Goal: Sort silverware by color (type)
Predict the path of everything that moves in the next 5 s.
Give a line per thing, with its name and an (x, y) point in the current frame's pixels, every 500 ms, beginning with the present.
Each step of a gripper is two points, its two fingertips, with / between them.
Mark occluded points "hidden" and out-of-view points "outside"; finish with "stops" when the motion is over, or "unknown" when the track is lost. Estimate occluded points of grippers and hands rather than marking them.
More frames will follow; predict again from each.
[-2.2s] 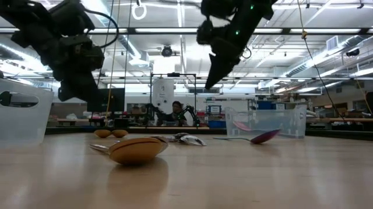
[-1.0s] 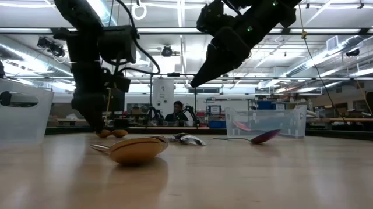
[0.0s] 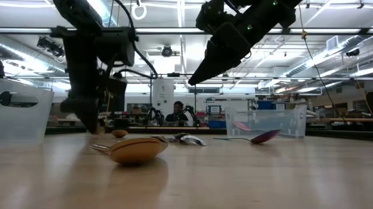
gold spoon: (101, 132) (118, 105) (141, 77) (166, 54) (183, 39) (186, 36) (184, 36) (182, 33) (180, 30) (176, 29) (169, 32)
robot's left gripper: (94, 131)/(94, 132) (119, 98)/(119, 98) (141, 60)/(141, 60) (168, 30)/(168, 30) (178, 18)/(178, 17) (180, 14)/(180, 13) (178, 20)/(180, 13) (169, 46)/(170, 47) (177, 49)/(179, 48) (178, 50)/(178, 50) (177, 51)/(177, 51)
robot's right gripper: (191, 83)/(191, 83) (188, 83)/(188, 83) (181, 68)/(183, 67) (181, 54)/(184, 50) (184, 46)/(186, 40) (184, 43)/(184, 42) (182, 45)/(183, 44) (177, 38)/(178, 38) (175, 26)/(175, 26) (175, 24)/(175, 25) (174, 29)/(176, 32)

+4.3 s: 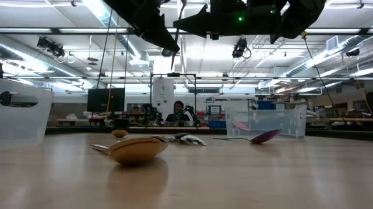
gold spoon: (178, 28) (172, 31) (165, 33) (153, 35) (117, 36) (77, 37) (47, 39) (29, 47) (20, 69) (12, 90) (7, 109)
robot's left gripper: (178, 50)/(179, 50) (177, 51)/(178, 51) (164, 57)/(164, 57) (144, 60)/(144, 60) (109, 59)/(109, 58) (53, 56)/(52, 54) (10, 53)/(9, 52) outside outside outside outside
robot's right gripper: (175, 24)/(175, 25) (174, 27)/(175, 28) (174, 33)/(176, 37) (178, 38)/(178, 45) (183, 51)/(184, 55) (186, 66)/(187, 67) (182, 62)/(183, 63) stops

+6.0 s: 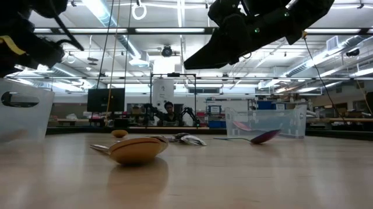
robot's left gripper: outside (36, 98)/(31, 98) (91, 100)/(87, 101) (124, 106)/(120, 108) (124, 121)/(117, 124) (134, 117)/(125, 120) (133, 114)/(125, 115) (159, 122)/(153, 124) (169, 132)/(166, 136) (170, 133)/(166, 136) (160, 144)/(155, 146)
robot's right gripper: (185, 64)/(185, 67) (189, 72)/(189, 75) (190, 69)/(190, 73) (192, 64)/(192, 69) (199, 73)/(200, 77) (206, 83)/(207, 86) (210, 88)/(210, 90) (215, 94)/(213, 94) (214, 93)/(213, 94) (212, 85)/(211, 89) (213, 84)/(212, 88)

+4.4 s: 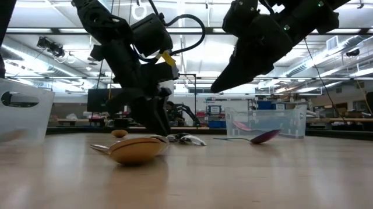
silver spoon with gray handle: (176, 140) (174, 140) (169, 139) (160, 140) (153, 140) (151, 140) (148, 140) (145, 137) (138, 115) (119, 73) (56, 39)
robot's left gripper: (170, 133)/(166, 136) (164, 142)/(158, 145) (151, 149)/(148, 150) (144, 131)/(142, 131) (143, 117)/(142, 116) (137, 143)/(133, 144) (126, 154)/(123, 155) (129, 136)/(127, 137) (129, 117)/(127, 117) (107, 74)/(105, 70) (29, 46)/(22, 38)
robot's right gripper: (213, 88)/(212, 91) (212, 84)/(212, 88) (212, 85)/(211, 88) (208, 89)/(208, 89) (202, 74)/(202, 74) (200, 71)/(199, 72) (200, 70)/(199, 73) (206, 79)/(204, 80) (214, 87)/(214, 84) (211, 82)/(211, 80) (203, 74)/(203, 73)

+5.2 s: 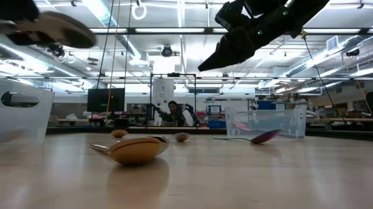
gold spoon: (9, 137) (9, 137) (9, 137) (13, 137) (17, 137) stops
robot's left gripper: outside outside outside outside outside outside outside outside (47, 64)/(40, 62) (111, 69)/(106, 70) (153, 65)/(149, 67)
robot's right gripper: (199, 69)/(199, 69) (195, 64)/(195, 64) (193, 59)/(193, 60) (192, 59)/(193, 60) (194, 62)/(194, 62) (194, 63)/(194, 64) (194, 63)/(194, 64) (194, 62)/(194, 64) (195, 61)/(195, 64) (202, 68)/(202, 72) (213, 80)/(214, 84)

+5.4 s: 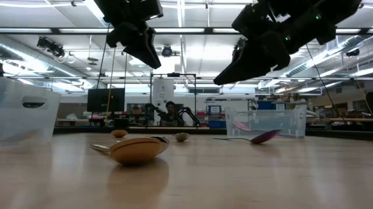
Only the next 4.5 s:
silver spoon with gray handle: (180, 137) (180, 137) (180, 137) (179, 137) (176, 133) (170, 118) (156, 80) (142, 41) (134, 34) (129, 34)
robot's left gripper: (160, 66)/(158, 67) (160, 66)/(158, 67) (149, 70)/(147, 69) (140, 65)/(137, 62) (137, 60)/(133, 56) (144, 58)/(136, 57) (150, 58)/(142, 57) (139, 65)/(130, 65) (129, 67)/(128, 67) (105, 61)/(103, 60)
robot's right gripper: (216, 83)/(214, 82) (209, 103)/(208, 99) (188, 135)/(186, 125) (182, 140)/(181, 135) (182, 136)/(182, 136) (179, 106)/(179, 105) (166, 45)/(166, 45) (161, 10)/(161, 10) (160, 3)/(160, 4) (168, 39)/(164, 41)

